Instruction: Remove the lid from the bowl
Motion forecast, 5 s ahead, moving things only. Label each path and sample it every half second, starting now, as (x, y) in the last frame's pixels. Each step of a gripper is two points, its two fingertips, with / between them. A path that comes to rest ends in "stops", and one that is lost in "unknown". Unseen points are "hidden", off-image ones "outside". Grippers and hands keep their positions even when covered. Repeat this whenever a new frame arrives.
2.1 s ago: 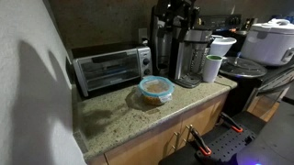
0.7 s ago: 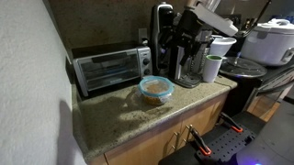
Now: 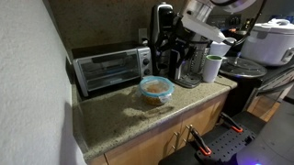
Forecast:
clear lid with blue rim: (156, 87) (156, 87) (156, 87) (156, 87) (156, 87) (156, 87) (154, 86) (152, 82) (151, 77) (149, 69) (152, 50)
gripper: (176, 67)/(157, 61) (175, 76)/(157, 70) (172, 84)/(155, 78) (176, 88)/(160, 81) (179, 87)/(163, 80) (175, 88)/(163, 83) (171, 86)/(167, 84) (170, 83)/(167, 82) (169, 78)/(166, 77) (169, 71)/(166, 70) (175, 52)/(171, 50)

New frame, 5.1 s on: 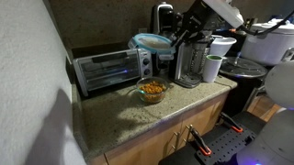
clear lid with blue rim: (153, 44) (147, 40) (140, 35) (134, 31) (129, 33) (125, 40) (125, 43) (124, 42) (124, 41) (124, 40) (123, 44)
gripper: (175, 48)/(172, 46) (172, 47)/(169, 45) (162, 40)/(159, 38) (154, 37)/(151, 35) (148, 37)/(145, 35) (144, 45)/(141, 43) (143, 49)/(140, 47) (141, 46)/(138, 45) (141, 46)/(138, 44) (140, 44)/(137, 42) (141, 44)/(135, 40)

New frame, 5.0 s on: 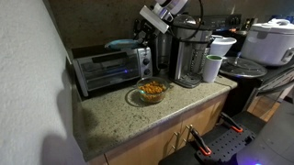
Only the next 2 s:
gripper: (141, 44)/(135, 40) (145, 43)/(132, 34) (150, 41)/(135, 31) (160, 34)/(144, 23) (171, 29)/(154, 15)

